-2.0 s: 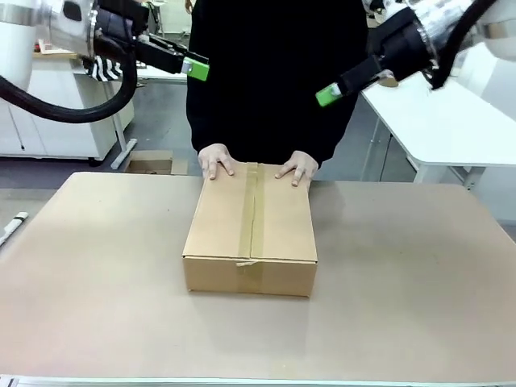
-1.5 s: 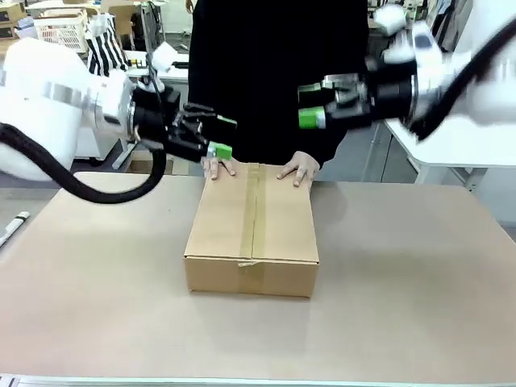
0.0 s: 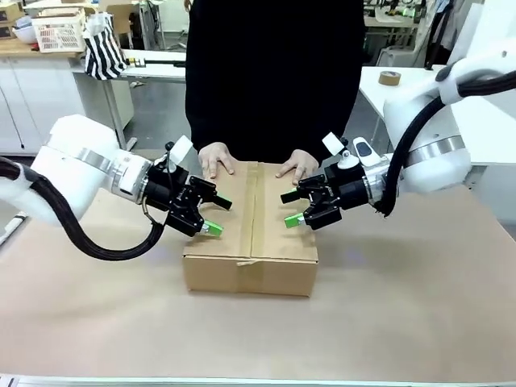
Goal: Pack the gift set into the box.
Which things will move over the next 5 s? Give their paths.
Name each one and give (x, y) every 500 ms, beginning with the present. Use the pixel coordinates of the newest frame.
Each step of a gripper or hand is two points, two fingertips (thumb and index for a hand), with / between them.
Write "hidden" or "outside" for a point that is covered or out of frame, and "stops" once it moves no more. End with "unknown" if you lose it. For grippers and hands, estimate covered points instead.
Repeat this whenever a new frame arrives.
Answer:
brown packing tape roll: (390, 78) (390, 78) (390, 78) (390, 78) (390, 78) (390, 78) (390, 78) (390, 78) (391, 80) (385, 74) (342, 75)
hand on the left: (232, 173)/(213, 177) (233, 173)/(213, 178) (233, 173)/(214, 178) (233, 174)/(214, 178) (234, 172)/(217, 177) (239, 161)/(229, 173) outside outside (309, 157)/(314, 163) (321, 116)/(332, 131) (340, 55)/(353, 81)
hand on the right: (277, 176)/(295, 184) (278, 177)/(296, 184) (278, 177)/(296, 185) (278, 177)/(296, 185) (279, 177)/(296, 185) (281, 177)/(298, 184) outside outside (386, 83)/(394, 76) (378, 71)/(385, 73) (342, 67)/(343, 82)

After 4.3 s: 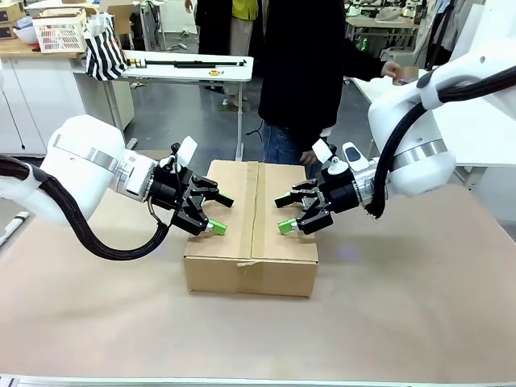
brown packing tape roll: (406, 76) (354, 70) (323, 83) (293, 96) (266, 108) (258, 117) (258, 125) (260, 139) (262, 153) stops
hand on the left: (302, 160)/(308, 164) (351, 50)/(367, 80) (323, 63)/(333, 82) (295, 75)/(300, 84) (270, 85)/(272, 88) (260, 98)/(262, 103) (258, 130)/(260, 141) (253, 204)/(253, 220) (252, 261)/(251, 276) (257, 277)/(251, 286) (265, 267)/(253, 288)
hand on the right: (395, 76)/(404, 69) (353, 64)/(356, 80) (325, 71)/(325, 85) (297, 79)/(294, 90) (269, 83)/(268, 94) (256, 89)/(260, 102) (254, 99)/(262, 114) (257, 115)/(266, 131) (257, 133)/(271, 150) (256, 138)/(272, 156) (257, 139)/(272, 157)

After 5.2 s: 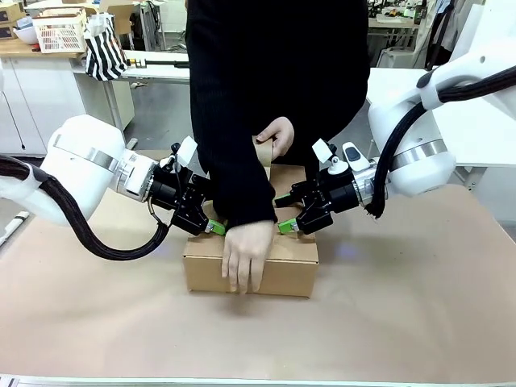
brown packing tape roll: (262, 156) (261, 149) (259, 141) (258, 146) (257, 155) (259, 161) (273, 163) (301, 160) (306, 147) (309, 147) (312, 157)
hand on the left: (269, 258)/(256, 290) (269, 171)/(272, 191) (263, 150)/(268, 168) (261, 153)/(267, 170) (260, 159)/(267, 174) (260, 163)/(267, 179) (264, 162)/(267, 178) (263, 163)/(266, 176) (258, 165)/(264, 176) outside outside
hand on the right: (258, 139)/(272, 157) (258, 131)/(272, 149) (256, 127)/(269, 142) (256, 139)/(267, 149) (256, 149)/(268, 158) (256, 155)/(270, 162) (265, 151)/(283, 162) (293, 146)/(308, 157) (299, 133)/(299, 141) (301, 133)/(296, 141) (302, 141)/(296, 149)

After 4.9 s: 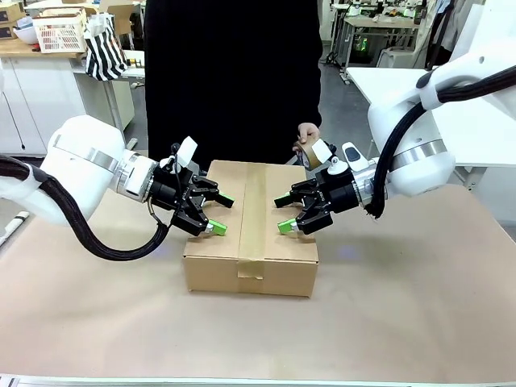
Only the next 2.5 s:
brown packing tape roll: (310, 153) (319, 172) hidden hidden hidden hidden
hand on the right: (302, 141)/(296, 149) outside outside outside outside (314, 177)/(321, 182)
robot's left gripper: (226, 232)/(234, 205) (226, 232)/(234, 205) (226, 231)/(234, 204) (169, 192)/(200, 182) (88, 153)/(127, 173) (84, 158)/(119, 182)
robot's right gripper: (274, 206)/(278, 228) (274, 206)/(278, 228) (274, 206)/(277, 227) (294, 171)/(297, 176) (384, 178)/(398, 157) (400, 186)/(417, 162)

